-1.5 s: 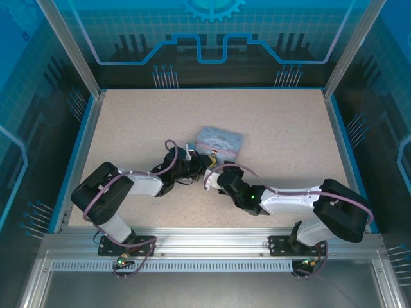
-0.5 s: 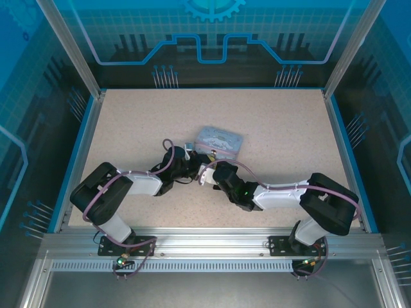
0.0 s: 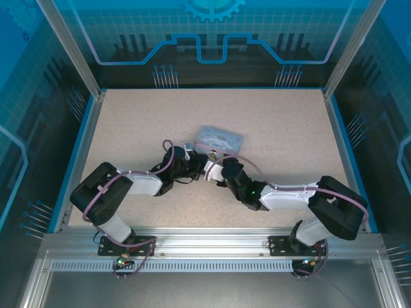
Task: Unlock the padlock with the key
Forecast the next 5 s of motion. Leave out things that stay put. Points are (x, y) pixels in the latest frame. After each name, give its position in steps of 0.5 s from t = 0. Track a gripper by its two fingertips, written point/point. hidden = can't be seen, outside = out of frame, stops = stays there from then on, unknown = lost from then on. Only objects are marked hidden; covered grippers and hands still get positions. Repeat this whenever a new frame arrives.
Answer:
robot's right gripper: (218, 166)/(223, 157) (217, 168)/(224, 156) (214, 166)/(217, 158) (214, 164)/(215, 162) (212, 162)/(213, 160) (213, 161)/(213, 160) (215, 162)/(215, 162) (217, 165)/(218, 164) (220, 170)/(226, 164) (217, 167)/(222, 160) (216, 163)/(216, 163)

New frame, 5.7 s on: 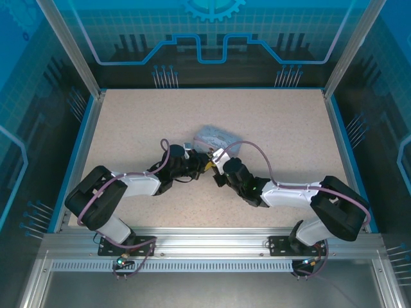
blue cartoon tin box: (216, 145) (215, 147) (215, 149) (216, 151) (215, 151) (209, 146) (202, 146) stops
small blue padlock: (209, 159) (208, 164) (209, 168) (210, 171) (209, 171) (208, 168) (206, 167) stops
small metal key: hidden (211, 170) (211, 174) (211, 177) (211, 177) (209, 175) (207, 173) (206, 173) stops
robot's left gripper: (213, 161)/(213, 160) (209, 167)/(210, 166) (208, 173)/(208, 173) (202, 167)/(211, 163) (172, 156)/(184, 151) (166, 160)/(178, 155) (162, 159)/(176, 153) (164, 153)/(175, 144) (179, 130)/(188, 123) (185, 133)/(193, 126) (187, 135)/(195, 128)
robot's right gripper: (215, 163)/(215, 163) (218, 169)/(233, 160) (229, 167)/(247, 162) (239, 164)/(260, 163) (231, 154)/(248, 159) (216, 131)/(230, 136) (205, 128)/(219, 132) (228, 127)/(243, 129) (211, 167)/(221, 168) (207, 166)/(213, 168) (206, 166)/(210, 167)

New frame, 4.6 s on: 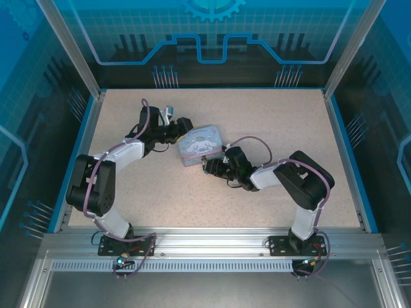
small blue padlock: (204, 166) (203, 166) (203, 166) (204, 166) (207, 164) (210, 160) (218, 157) (226, 160) (225, 178) (220, 188) (220, 188)
small metal key: (205, 173) (202, 173) (202, 173) (202, 173) (205, 171) (207, 167) (215, 163) (223, 167) (225, 186) (221, 195) (223, 194)
robot's left gripper: (186, 133)/(194, 126) (188, 136)/(196, 129) (188, 136)/(196, 130) (188, 137)/(196, 131) (191, 146)/(200, 141) (192, 147)/(201, 143) (193, 147)/(202, 143) (190, 147)/(200, 142) (171, 146)/(182, 141) (164, 154)/(176, 147) (155, 154)/(167, 146)
robot's right gripper: (206, 166)/(212, 167) (205, 166)/(209, 167) (203, 165)/(206, 166) (204, 166)/(205, 166) (209, 165)/(209, 165) (213, 161)/(213, 161) (216, 156)/(216, 156) (231, 156)/(231, 156) (226, 181)/(226, 181) (220, 186)/(224, 187) (228, 169)/(240, 170)

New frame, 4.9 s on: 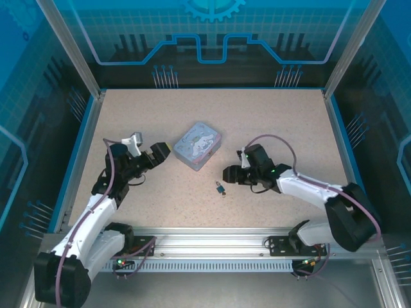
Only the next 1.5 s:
robot's left gripper: (158, 154)/(170, 146) (128, 151)/(147, 142) (120, 159)/(143, 154) (129, 153)/(151, 152)
robot's right gripper: (224, 176)/(234, 177) (264, 146)/(288, 148) (281, 156)/(304, 159) (265, 150)/(286, 147)

